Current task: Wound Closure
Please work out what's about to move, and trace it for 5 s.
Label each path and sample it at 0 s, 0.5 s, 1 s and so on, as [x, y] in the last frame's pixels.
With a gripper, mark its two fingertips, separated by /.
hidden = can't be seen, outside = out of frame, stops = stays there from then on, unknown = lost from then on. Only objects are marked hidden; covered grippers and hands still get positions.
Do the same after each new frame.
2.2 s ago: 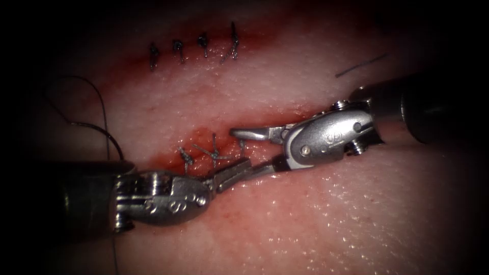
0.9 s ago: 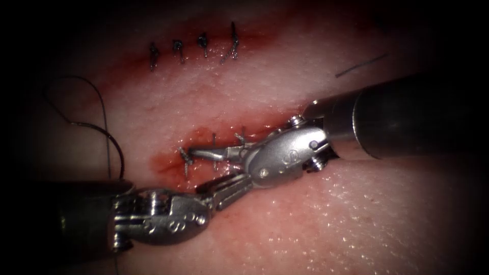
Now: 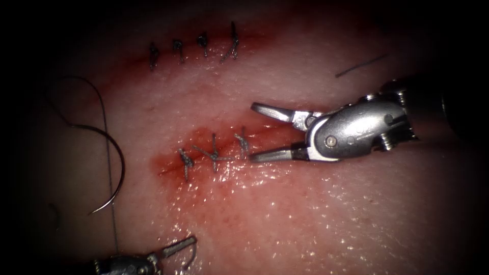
curved suture needle: [112, 160] [112, 160] [112, 160] [112, 159] [129, 132] [146, 104] [197, 102] [272, 116] [286, 124] [281, 128] [306, 125]
long grey suture thread: [98, 141] [98, 141] [98, 141] [98, 141] [115, 132] [132, 122] [175, 115] [235, 108] [248, 108] stops
left gripper: [193, 238]/[196, 241] [136, 226]/[139, 230] [100, 167]/[121, 218] [118, 171]/[133, 203] [128, 154]/[141, 178] [139, 137]/[150, 152] [187, 137]/[196, 150] [260, 150]/[269, 162] [275, 155]/[283, 169] [270, 156]/[279, 170] [253, 144]/[297, 213]
right gripper: [252, 106]/[250, 158] [263, 105]/[261, 157] [262, 108]/[261, 160] [261, 111]/[260, 163] [281, 103]/[276, 146] [301, 95]/[293, 130] [312, 93]/[301, 127] [318, 94]/[302, 133] [311, 87]/[286, 121] [283, 91]/[267, 104] [300, 82]/[290, 95]

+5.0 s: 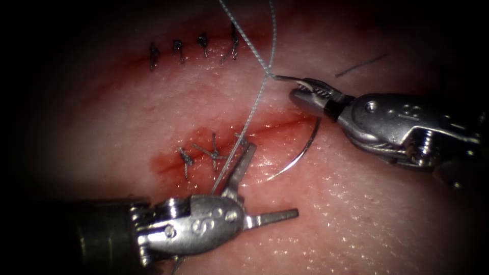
curved suture needle: [306, 125] [317, 146] [313, 165] [300, 179] [291, 176] [283, 168] [273, 166] [270, 168] [279, 158] [305, 123] [299, 93]
long grey suture thread: [249, 111] [247, 100] [240, 99] [229, 104] [211, 125] [194, 158] [182, 163] [175, 164] [175, 157] [194, 122] [202, 116]
left gripper: [253, 144]/[297, 213] [271, 145]/[308, 211] [286, 150]/[311, 211] [298, 162]/[309, 206] [298, 168]/[301, 182] [288, 156]/[290, 167] [277, 153]/[279, 163] [276, 155]/[278, 163] [256, 137]/[271, 172] [255, 136]/[274, 184] [289, 158]/[292, 165]
right gripper: [300, 82]/[290, 95] [300, 95]/[297, 113] [291, 112]/[292, 130] [276, 127]/[280, 145] [270, 119]/[275, 148] [266, 98]/[274, 149] [251, 91]/[255, 149] [242, 112]/[243, 143] [250, 109]/[249, 129] [280, 78]/[281, 96] [276, 52]/[277, 69]

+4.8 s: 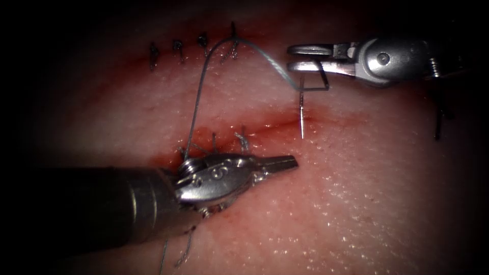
curved suture needle: [309, 93] [282, 92] [267, 94] [266, 101] [266, 116] [271, 137] [273, 143] [275, 147] [273, 136] [254, 131] [244, 137]
long grey suture thread: [205, 111] [199, 123] [196, 133] [198, 142] [203, 158] [212, 171] [216, 172] [218, 171] [207, 156] [183, 141] [164, 145]
left gripper: [294, 157]/[297, 164] [281, 158]/[285, 167] [272, 159]/[278, 169] [270, 160]/[276, 171] [265, 160]/[272, 171] [264, 156]/[271, 169] [270, 154]/[278, 168] [275, 158]/[283, 172] [278, 168]/[285, 181] [267, 177]/[274, 189] [261, 183]/[268, 196]
right gripper: [287, 50]/[288, 67] [260, 54]/[260, 71] [245, 59]/[245, 74] [244, 66]/[244, 81] [244, 84]/[244, 98] [249, 106]/[249, 119] [250, 113]/[251, 127] [253, 117]/[254, 132] [251, 105]/[252, 118] [228, 103]/[231, 118] [213, 109]/[218, 121]

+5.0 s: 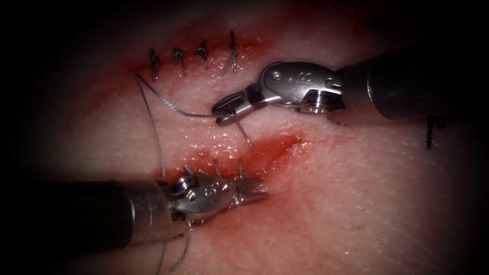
curved suture needle: [244, 137] [245, 131] [252, 145] [258, 157] [259, 157] [262, 165] [267, 159] [271, 151] [273, 149] [273, 149] [282, 166]
long grey suture thread: [164, 145] [163, 121] [171, 124] [177, 125] [177, 123] [183, 125] [188, 121] [190, 117] [190, 117] [189, 117] [189, 126]
left gripper: [261, 183]/[268, 196] [263, 184]/[270, 197] [259, 183]/[265, 196] [255, 183]/[262, 196] [253, 184]/[259, 198] [251, 188]/[257, 202] [253, 175]/[264, 209] [267, 162]/[280, 204] [283, 165]/[291, 194] [293, 170]/[297, 185] [301, 177]/[306, 189]
right gripper: [213, 109]/[218, 121] [218, 103]/[221, 114] [225, 113]/[232, 137] [229, 117]/[239, 151] [228, 102]/[232, 138] [234, 120]/[238, 153] [275, 113]/[282, 146] [307, 101]/[315, 136] [311, 97]/[318, 133] [310, 96]/[315, 133] [305, 104]/[310, 135]

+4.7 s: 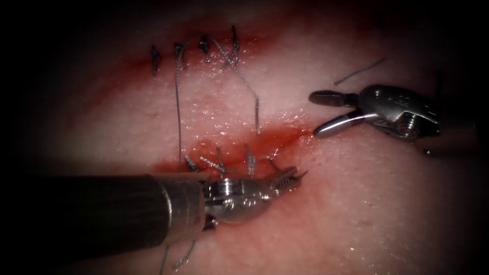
curved suture needle: [270, 152] [289, 176] [291, 193] [268, 122] [260, 61] [272, 118] [281, 146] [288, 153] [295, 159] [302, 150] [301, 147]
long grey suture thread: [187, 120] [190, 130] [195, 139] [206, 145] [228, 141] [229, 140] [232, 138] [234, 137] [236, 136] [239, 134] [239, 134]
left gripper: [295, 169]/[300, 182] [306, 183]/[310, 194] [306, 189]/[308, 199] [292, 147]/[296, 163] [294, 95]/[302, 115] [303, 151]/[309, 168] [310, 181]/[314, 196] [307, 180]/[315, 217] [299, 171]/[313, 244] [274, 170]/[277, 180] [266, 154]/[268, 161]
right gripper: [309, 97]/[314, 134] [303, 108]/[307, 136] [296, 117]/[300, 138] [304, 127]/[308, 150] [309, 119]/[318, 158] [308, 124]/[317, 149] [289, 126]/[298, 146] [275, 130]/[280, 146] [271, 134]/[273, 144] [275, 111]/[277, 124] [274, 101]/[276, 114]

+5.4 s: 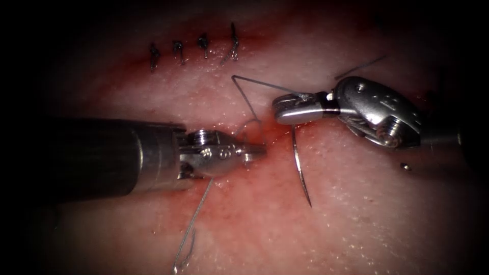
curved suture needle: [300, 150] [293, 142] [284, 134] [275, 127] [266, 119] [262, 123] [259, 126] [256, 132] [259, 140] [267, 137] [268, 132]
long grey suture thread: [235, 136] [231, 139] [226, 145] [222, 151] [217, 157] [214, 158] [210, 159] [208, 162] [212, 160] [210, 162] [214, 157]
left gripper: [265, 147]/[265, 154] [263, 137]/[263, 144] [261, 142]/[260, 148] [259, 147]/[257, 153] [257, 152]/[254, 158] [256, 153]/[254, 159] [256, 154]/[253, 161] [256, 154]/[252, 162] [254, 152]/[248, 166] [238, 142]/[240, 175] [272, 167]/[277, 183]
right gripper: [274, 103]/[276, 117] [273, 93]/[274, 108] [266, 86]/[266, 101] [259, 79]/[259, 93] [252, 72]/[251, 86] [248, 76]/[247, 90] [243, 81]/[243, 95] [239, 92]/[238, 105] [242, 107]/[241, 121] [249, 105]/[248, 119] [251, 100]/[250, 114]

